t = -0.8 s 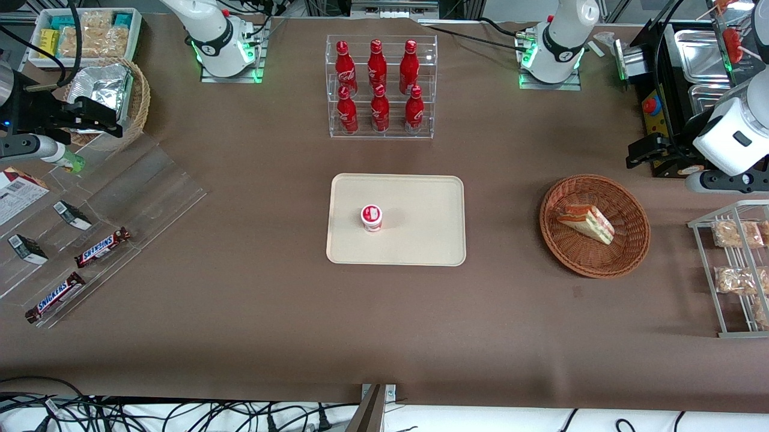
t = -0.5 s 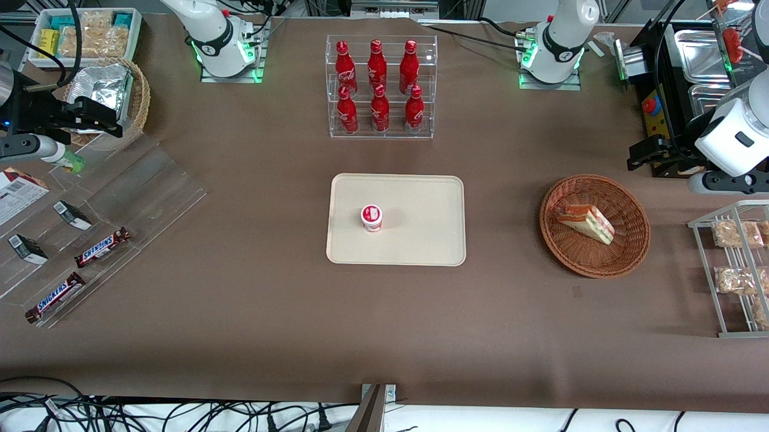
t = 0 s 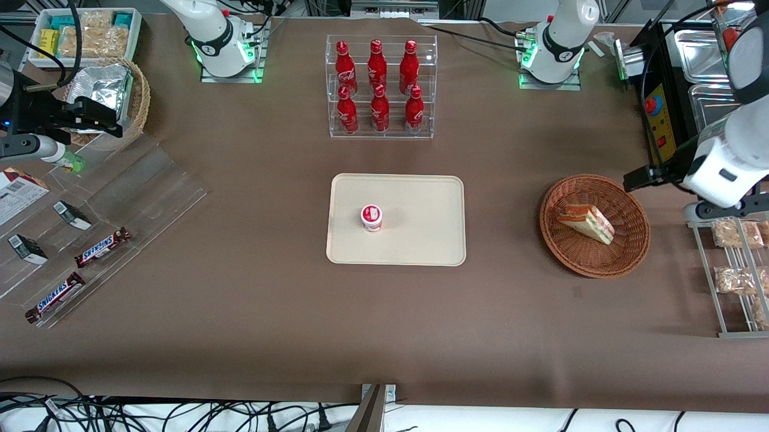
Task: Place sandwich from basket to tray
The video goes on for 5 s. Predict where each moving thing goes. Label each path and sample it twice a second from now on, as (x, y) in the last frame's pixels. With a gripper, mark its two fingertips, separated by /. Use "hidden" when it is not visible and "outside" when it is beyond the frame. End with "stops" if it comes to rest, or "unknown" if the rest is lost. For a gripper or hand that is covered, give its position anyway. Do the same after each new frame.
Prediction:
wrapped triangular sandwich: (586, 222) (586, 222) (586, 222) (586, 222) (586, 222) (586, 222) (587, 223) (609, 221) (615, 221) (553, 212) (490, 206)
gripper: (627, 188)/(672, 181) (607, 214)/(640, 194) (597, 224)/(621, 199) (587, 229)/(606, 204) (580, 233)/(597, 207) (583, 231)/(595, 211) (586, 226)/(591, 218) (609, 221)/(613, 216) (616, 217)/(621, 213) (550, 208)/(557, 206) (486, 188)/(493, 189)

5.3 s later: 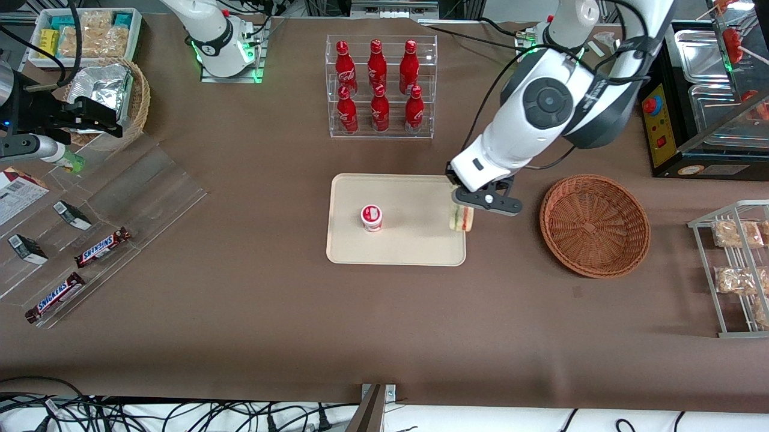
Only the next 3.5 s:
wrapped triangular sandwich: (461, 208) (437, 213) (434, 215) stops
gripper: (460, 189)/(467, 191) (437, 199)/(443, 200) (430, 207)/(436, 208) (429, 208)/(435, 209) (421, 209)/(440, 210) (439, 224)/(475, 215) (502, 214)/(541, 196) (574, 201)/(617, 189)

